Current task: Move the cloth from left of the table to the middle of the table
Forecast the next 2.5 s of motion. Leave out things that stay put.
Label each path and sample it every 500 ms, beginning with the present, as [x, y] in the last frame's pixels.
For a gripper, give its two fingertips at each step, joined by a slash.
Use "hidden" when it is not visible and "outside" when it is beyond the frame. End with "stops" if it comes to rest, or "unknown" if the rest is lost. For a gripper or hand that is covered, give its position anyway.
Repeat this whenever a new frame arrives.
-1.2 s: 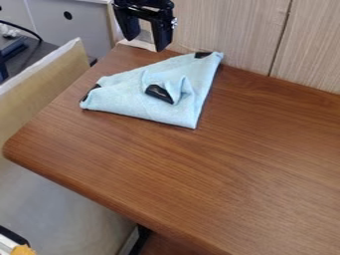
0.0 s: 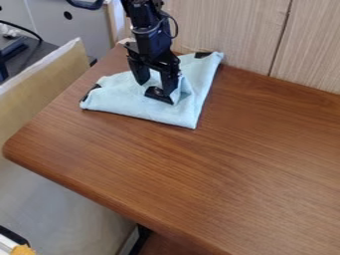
light blue cloth: [158, 91] [158, 91] [165, 93] [191, 103] [222, 118] [254, 133]
black robot gripper: [141, 85]/[168, 95] [141, 94]/[167, 106] [149, 98]/[174, 112] [175, 105]/[201, 120] [205, 115]/[233, 132] [235, 125]/[265, 144]

